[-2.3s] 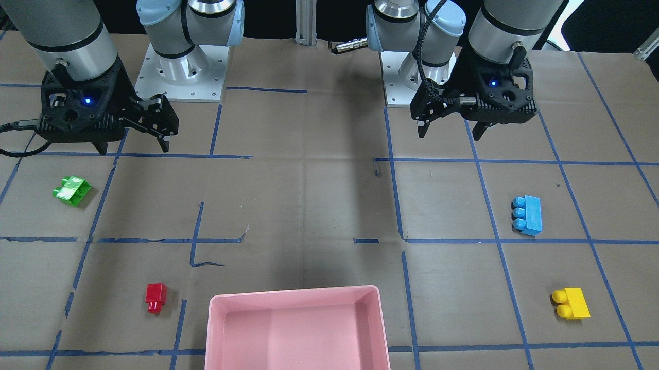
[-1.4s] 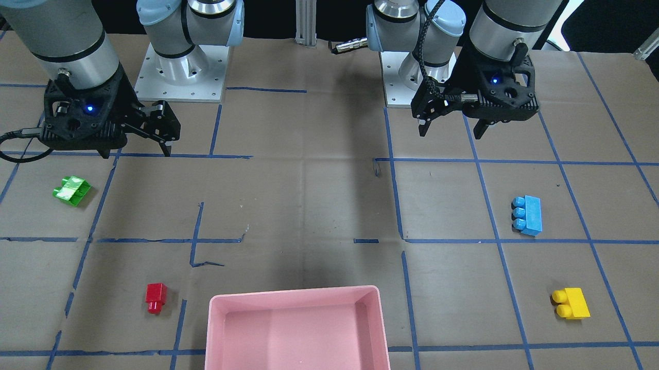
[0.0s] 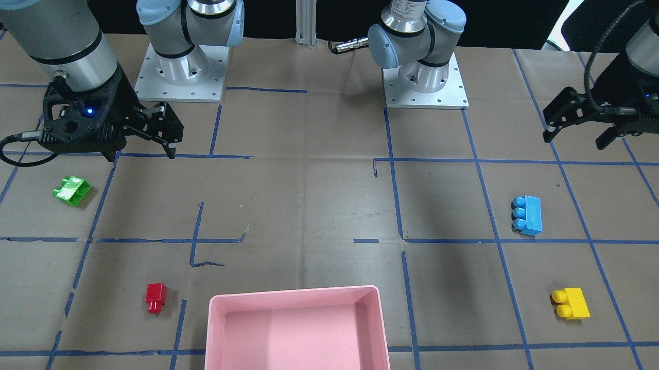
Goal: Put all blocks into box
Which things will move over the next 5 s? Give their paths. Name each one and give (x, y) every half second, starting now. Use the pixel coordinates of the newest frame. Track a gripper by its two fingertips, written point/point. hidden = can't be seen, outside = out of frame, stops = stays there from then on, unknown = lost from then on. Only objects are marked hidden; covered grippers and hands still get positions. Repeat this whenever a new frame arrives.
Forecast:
blue block: (527, 215) (527, 215) (527, 215) (527, 215) (527, 215) (527, 215) (527, 215) (527, 215) (528, 216) (529, 217) (540, 223)
robot's left gripper: (594, 147)/(546, 141) (625, 147)/(581, 137) (598, 184)/(559, 174) (579, 215)/(544, 206) (559, 223)/(525, 214) (545, 220)/(512, 211) (542, 218)/(510, 209) (541, 218)/(510, 210) (540, 220)/(511, 212) (536, 221)/(514, 215) (546, 228)/(524, 222)
robot's right gripper: (173, 157)/(118, 159) (161, 160)/(105, 163) (63, 161)/(3, 167) (1, 163)/outside (13, 173)/outside (28, 186)/outside (37, 183)/(6, 171) (64, 191)/(35, 179) (86, 200)/(57, 195) (82, 198)/(52, 193) (76, 193)/(46, 186)

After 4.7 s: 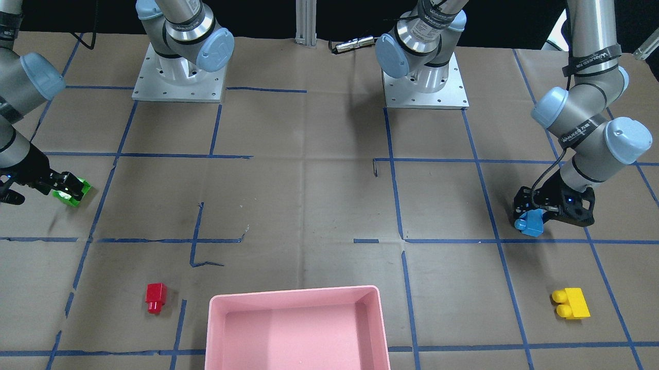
green block: (72, 190) (72, 191) (71, 191) (70, 191) (63, 195) (50, 203) (36, 210) (73, 239) (177, 296) (282, 353) (294, 360)
blue block: (529, 217) (546, 227) (563, 237) (518, 259) (450, 282) (401, 301) (353, 320) (324, 330) stops
robot's left gripper: (537, 222)/(515, 216) (557, 233)/(533, 226) (590, 239)/(562, 231) (534, 263)/(504, 260) (440, 294)/(408, 296) (370, 322)/(338, 327) (342, 325)/(312, 330) (355, 324)/(308, 332) (425, 310)/(373, 317) (546, 288)/(495, 285) (627, 260)/(580, 252)
robot's right gripper: (80, 197)/(50, 191) (76, 191)/(46, 185) (80, 190)/(50, 183) (84, 189)/(55, 182) (84, 189)/(57, 183) (80, 189)/(59, 184) (54, 192)/(30, 187) (69, 236)/(39, 239) (185, 283)/(153, 293) (296, 335)/(264, 345) (310, 345)/(277, 357)

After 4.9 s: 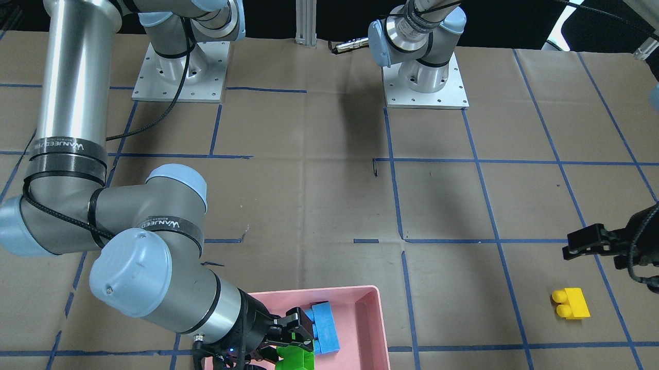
yellow block: (570, 303) (570, 303) (570, 303) (570, 303) (573, 304) (577, 306) (580, 307) (600, 311) (543, 325) (457, 341) (370, 358)
red block: hidden hidden hidden (155, 297) (155, 297) (155, 297) (155, 297) (156, 298) (162, 307) (168, 319) (175, 330)
robot's left gripper: (612, 265)/(564, 257) (619, 262)/(577, 258) (598, 284)/(559, 283) (590, 300)/(552, 298) (585, 306)/(548, 302) (580, 308)/(552, 305) (585, 309)/(560, 306) (612, 311)/(583, 307) (563, 333)/(530, 330) (423, 346)/(391, 347) (358, 352)/(327, 354)
robot's right gripper: (309, 345)/(278, 356) (309, 341)/(263, 358) (205, 329)/(152, 342) (135, 300)/(81, 305) (148, 287)/(102, 289) (164, 286)/(122, 286) (175, 285)/(136, 285) (175, 289)/(139, 289) (167, 291)/(149, 290) (146, 296)/(129, 296) (160, 321)/(143, 320)

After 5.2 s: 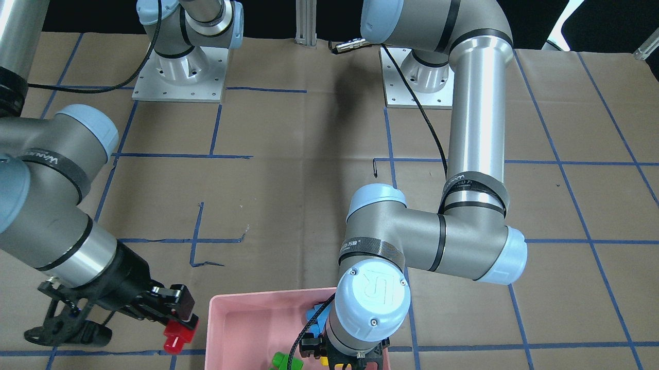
red block: (178, 335) (233, 331) (276, 328) (286, 330) (297, 332) stops
robot's left gripper: (356, 350)/(322, 353) (405, 337)/(353, 341) (492, 310)/(438, 310) (497, 210)/(444, 207) (485, 146)/(433, 142) (485, 130)/(433, 126) (484, 135)/(433, 130) (474, 143)/(425, 138) stops
robot's right gripper: (193, 324)/(177, 324) (257, 323)/(242, 323) (290, 315)/(274, 316) (297, 314)/(259, 317) (251, 308)/(207, 311) (207, 222)/(157, 231) (198, 125)/(143, 137) (186, 111)/(133, 115) (181, 124)/(130, 125) stops

